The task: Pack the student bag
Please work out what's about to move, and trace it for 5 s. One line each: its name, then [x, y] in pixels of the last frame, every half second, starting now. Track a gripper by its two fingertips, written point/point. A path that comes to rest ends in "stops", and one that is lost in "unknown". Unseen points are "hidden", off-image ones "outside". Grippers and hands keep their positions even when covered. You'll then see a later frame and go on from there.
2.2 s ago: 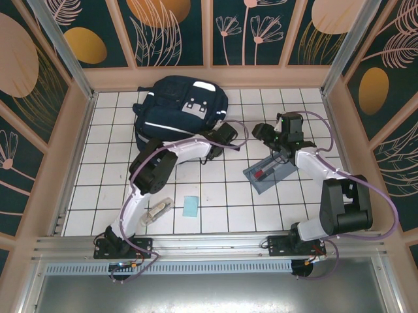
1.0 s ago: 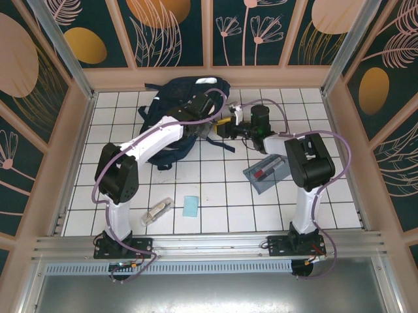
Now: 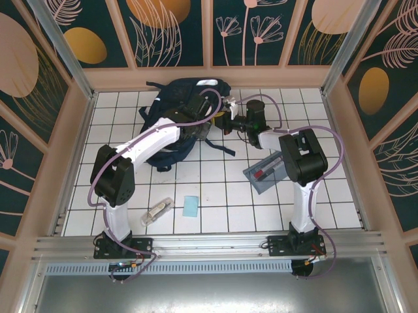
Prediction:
navy backpack: [183, 121] [185, 121] [185, 121] [185, 121] [185, 122] [185, 122] [185, 122] [186, 122] [189, 121] [193, 121] [194, 122]
robot's left gripper: [200, 128]/[200, 128] [205, 128]/[205, 128] [196, 125]/[212, 129] [199, 111]/[215, 114] [184, 111]/[200, 112] [186, 120]/[201, 121] [187, 120]/[201, 121] [187, 120]/[201, 121] [190, 121]/[201, 120] [197, 118]/[207, 113] [201, 118]/[212, 113]
robot's right gripper: [211, 118]/[211, 118] [210, 128]/[210, 127] [215, 135]/[215, 135] [218, 145]/[218, 145] [206, 149]/[212, 147] [209, 154]/[217, 152] [214, 149]/[220, 147] [213, 150]/[219, 148] [215, 150]/[215, 150] [197, 164]/[198, 164] [214, 162]/[214, 162]

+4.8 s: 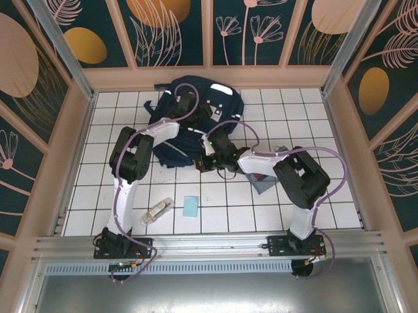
navy backpack: [195, 121] [193, 124] [192, 128] [192, 130] [196, 124] [196, 122] [189, 128] [181, 133] stops
robot's left gripper: [199, 117]/[208, 112] [196, 123]/[208, 119] [192, 126]/[203, 121] [225, 135]/[235, 129] [231, 126]/[238, 119] [232, 124]/[239, 117] [208, 118]/[216, 110] [188, 129]/[196, 120] [192, 124]/[201, 115] [215, 121]/[224, 111] [223, 116]/[224, 115]
robot's right gripper: [197, 165]/[197, 165] [234, 154]/[234, 154] [244, 143]/[244, 143] [242, 145]/[242, 145] [232, 154]/[232, 154] [231, 153]/[231, 153] [247, 150]/[247, 150] [245, 131]/[245, 131] [231, 121]/[231, 121] [230, 123]/[230, 123] [229, 126]/[229, 126]

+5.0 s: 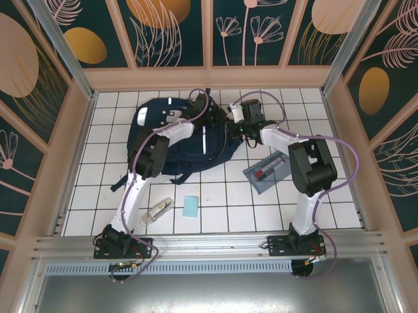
navy backpack: [181, 136] [182, 134] [182, 134] [184, 137] [185, 137] [187, 131] [189, 126] [190, 122] [188, 121] stops
robot's left gripper: [224, 116]/[224, 116] [226, 112]/[226, 112] [224, 111]/[224, 111] [206, 107]/[213, 98] [216, 121]/[222, 115] [217, 121]/[222, 113] [215, 118]/[223, 112] [200, 131]/[210, 128] [205, 162]/[215, 160] [205, 157]/[213, 154] [208, 153]/[209, 153]
robot's right gripper: [229, 126]/[229, 126] [232, 139]/[233, 139] [228, 152]/[228, 152] [234, 152]/[234, 152] [236, 146]/[236, 146] [219, 162]/[219, 162] [214, 160]/[225, 159] [234, 140]/[247, 145] [228, 137]/[238, 143] [229, 137]/[234, 141] [228, 137]/[232, 140]

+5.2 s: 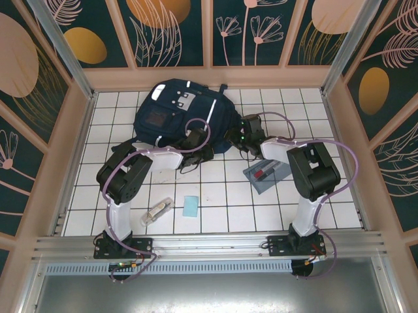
navy backpack: [186, 117] [184, 117] [184, 117] [176, 121] [176, 121] [179, 122] [189, 127] [196, 129] stops
robot's left gripper: [209, 153]/[209, 153] [197, 160]/[197, 160] [182, 157]/[182, 157] [155, 157]/[155, 157] [139, 154]/[159, 145] [142, 142]/[160, 131] [158, 135]/[173, 124] [162, 118]/[179, 110] [164, 119]/[183, 113] [163, 138]/[181, 132] [163, 141]/[181, 135]
robot's right gripper: [227, 136]/[232, 139] [227, 138]/[228, 138] [231, 136]/[231, 136] [244, 134]/[244, 134] [229, 126]/[239, 129] [221, 127]/[232, 130] [224, 158]/[231, 159] [212, 164]/[222, 165] [237, 116]/[243, 118] [227, 112]/[232, 113] [223, 111]/[228, 111]

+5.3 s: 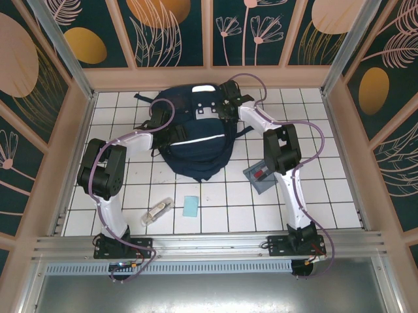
navy backpack: [196, 129] [196, 129] [192, 132] [194, 130] [201, 121] [201, 120] [201, 120] [201, 120] [196, 121] stops
robot's left gripper: [164, 141]/[182, 135] [164, 140]/[182, 133] [187, 122]/[201, 113] [207, 122]/[218, 111] [211, 115]/[219, 103] [205, 116]/[218, 106] [192, 117]/[206, 109] [195, 146]/[208, 140] [191, 151]/[204, 146] [190, 154]/[197, 152] [192, 154]/[192, 154]
robot's right gripper: [223, 113]/[227, 113] [223, 116]/[226, 116] [223, 118]/[223, 118] [224, 130]/[225, 130] [216, 144]/[216, 144] [202, 146]/[209, 145] [225, 133]/[233, 134] [227, 137]/[234, 140] [216, 144]/[219, 146] [212, 146]/[215, 147] [214, 147]/[214, 147]

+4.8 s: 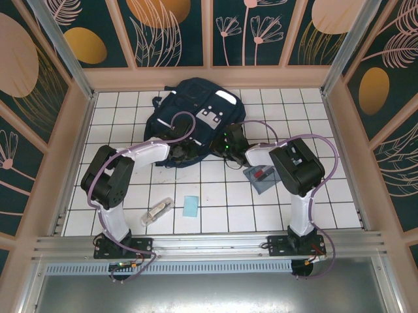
robot's left gripper: [191, 155]/[193, 155] [187, 153]/[187, 153] [171, 151]/[171, 151] [175, 144]/[186, 139] [179, 154]/[188, 149] [179, 154]/[189, 149] [173, 155]/[191, 149] [166, 154]/[185, 151] [182, 130]/[194, 127] [189, 140]/[203, 137] [185, 135]/[199, 133]
robot's right gripper: [213, 146]/[215, 147] [216, 147]/[216, 147] [225, 143]/[225, 143] [219, 134]/[225, 136] [211, 137]/[219, 141] [210, 135]/[210, 135] [206, 126]/[206, 126] [205, 117]/[205, 118] [205, 115]/[206, 115] [202, 106]/[202, 106] [202, 107]/[202, 107]

